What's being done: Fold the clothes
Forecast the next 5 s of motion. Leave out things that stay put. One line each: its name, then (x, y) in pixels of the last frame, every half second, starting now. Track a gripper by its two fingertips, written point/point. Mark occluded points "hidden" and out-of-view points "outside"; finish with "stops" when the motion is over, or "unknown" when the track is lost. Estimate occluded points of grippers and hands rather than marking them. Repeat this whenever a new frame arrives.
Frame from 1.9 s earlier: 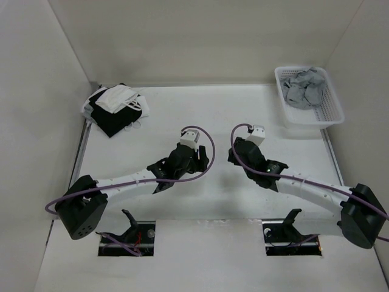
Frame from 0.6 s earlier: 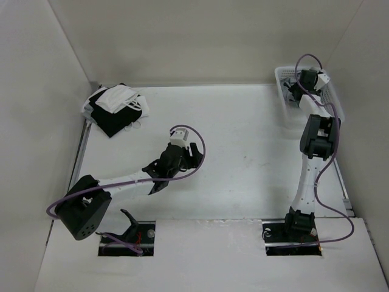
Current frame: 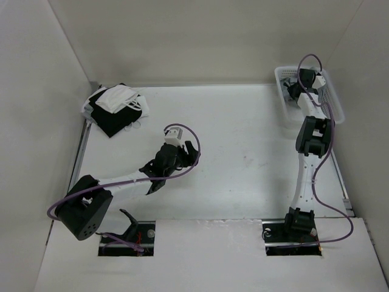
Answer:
gray tank top: (303, 89) (302, 69) (251, 126) (223, 157) (220, 163) (222, 167) (217, 142) (219, 88) (205, 124) (193, 153) (192, 148)
robot's left gripper: (187, 152)/(199, 152) (186, 151)/(199, 151) (166, 138)/(178, 136) (165, 152)/(177, 149) (178, 169)/(189, 168) (185, 169)/(194, 169) (190, 162)/(191, 162) (164, 58)/(166, 57) (149, 132)/(150, 131) (139, 161)/(140, 161) (142, 161)/(144, 160)
robot's right gripper: (292, 93)/(292, 93) (316, 54)/(316, 54) (290, 54)/(290, 54) (210, 126)/(210, 126) (235, 159)/(235, 159) (240, 166)/(240, 166) (243, 163)/(243, 163) (239, 66)/(239, 66) (218, 176)/(224, 173) (230, 173)/(239, 175) (218, 160)/(219, 160)

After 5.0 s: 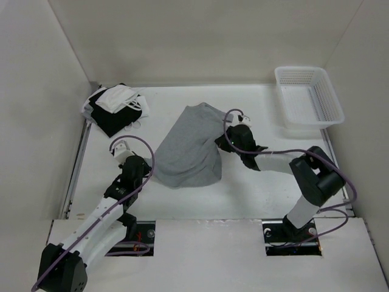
gray tank top: (192, 148) (198, 162) (198, 174) (182, 136) (178, 130) (178, 130) (178, 130) (179, 131) (184, 135) (196, 148) (196, 148)
robot's left gripper: (143, 160)/(144, 159) (136, 151)/(137, 150) (137, 158)/(138, 157) (143, 164)/(145, 163) (144, 166)/(146, 165) (145, 165)/(146, 165) (145, 165)/(146, 164) (148, 167)/(149, 166) stops
robot's right gripper: (216, 140)/(216, 140) (229, 140)/(229, 140) (226, 149)/(226, 149) (219, 100)/(224, 101) (213, 146)/(216, 147) (209, 134)/(213, 134) (208, 133)/(212, 134) (207, 133)/(210, 133) (209, 133)/(209, 133) (217, 165)/(217, 165) (216, 164)/(220, 166)

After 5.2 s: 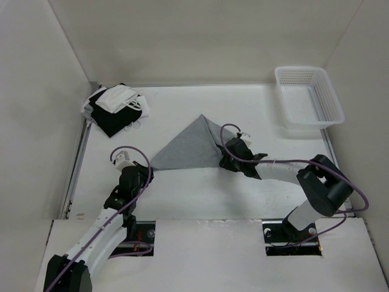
gray tank top: (196, 148) (196, 148) (197, 149) (204, 156) (204, 156) (204, 156) (204, 156) (203, 151) (203, 146) (202, 142) (202, 142)
robot's left gripper: (150, 169)/(151, 168) (150, 169)/(151, 168) (149, 169)/(153, 166) (146, 176)/(151, 172) (148, 184)/(151, 176) (153, 183)/(156, 174) (155, 170)/(156, 168) (138, 64)/(138, 62) (143, 163)/(145, 161) (150, 171)/(157, 166) (162, 158)/(170, 155)
robot's right gripper: (220, 163)/(225, 164) (219, 162)/(224, 163) (228, 166)/(228, 166) (234, 171)/(234, 171) (232, 171)/(232, 171) (231, 172)/(231, 172) (229, 170)/(229, 170) (254, 47)/(254, 47) (231, 174)/(231, 174) (233, 182)/(233, 182) (233, 181)/(233, 181)

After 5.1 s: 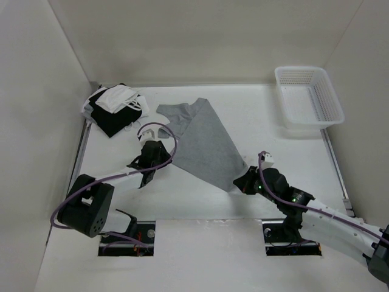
gray tank top: (202, 142) (201, 143) (197, 143) (200, 137) (205, 137) (195, 100) (192, 78) (192, 128) (187, 152) (186, 136) (188, 127)
robot's left gripper: (162, 158)/(169, 155) (169, 153)/(172, 153) (163, 145)/(164, 145) (97, 108)/(99, 107) (124, 81)/(126, 80) (126, 55)/(128, 54) (119, 70)/(121, 69) (134, 151)/(136, 150) (137, 154)/(139, 153) (136, 110)/(137, 108) (143, 115)/(147, 111)
robot's right gripper: (233, 181)/(233, 181) (233, 180)/(233, 180) (235, 173)/(235, 173) (322, 94)/(322, 94) (262, 58)/(262, 58) (254, 17)/(254, 17) (266, 55)/(266, 55) (240, 169)/(240, 169) (235, 170)/(235, 170) (232, 100)/(232, 100) (229, 101)/(233, 103)

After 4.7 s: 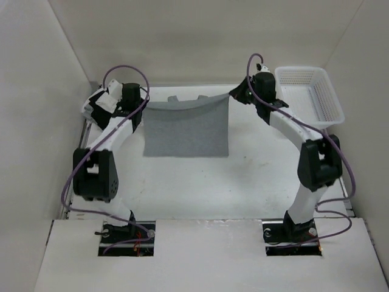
gray tank top: (187, 128) (189, 126) (189, 126) (189, 126) (189, 126) (190, 129) (193, 142) (195, 181) (196, 174) (196, 148) (196, 145)
robot's left gripper: (139, 102)/(140, 101) (146, 121)/(151, 116) (143, 157)/(148, 149) (146, 149)/(148, 145) (145, 148)/(146, 147) (145, 148)/(146, 147) (134, 126)/(135, 125) (123, 141)/(124, 140) (144, 147)/(145, 145) (147, 116)/(148, 115) (145, 150)/(146, 149)
robot's right gripper: (231, 92)/(231, 92) (233, 110)/(235, 111) (232, 144)/(234, 145) (229, 146)/(233, 149) (228, 149)/(233, 152) (227, 151)/(227, 151) (244, 136)/(244, 136) (268, 157)/(268, 157) (243, 140)/(243, 140) (240, 115)/(240, 115) (244, 150)/(244, 150)

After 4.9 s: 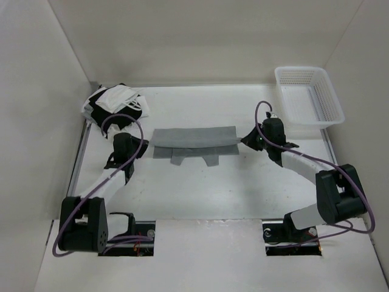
gray tank top: (196, 144) (199, 151) (199, 151) (202, 153) (209, 155) (204, 161) (204, 159) stops
robot's left gripper: (146, 141)/(147, 140) (143, 165)/(145, 162) (178, 152)/(181, 150) (177, 154)/(180, 152) (173, 153)/(175, 151) (161, 156)/(163, 153) (179, 158)/(182, 156) (188, 161)/(191, 160) (181, 155)/(187, 152) (162, 158)/(172, 155) (143, 164)/(152, 157)
robot's right gripper: (242, 139)/(242, 139) (240, 161)/(245, 163) (238, 154)/(242, 157) (242, 154)/(242, 154) (230, 137)/(230, 137) (187, 156)/(188, 156) (198, 146)/(199, 146) (210, 144)/(210, 144) (212, 137)/(215, 138) (238, 148)/(249, 151) (247, 157)/(261, 163)

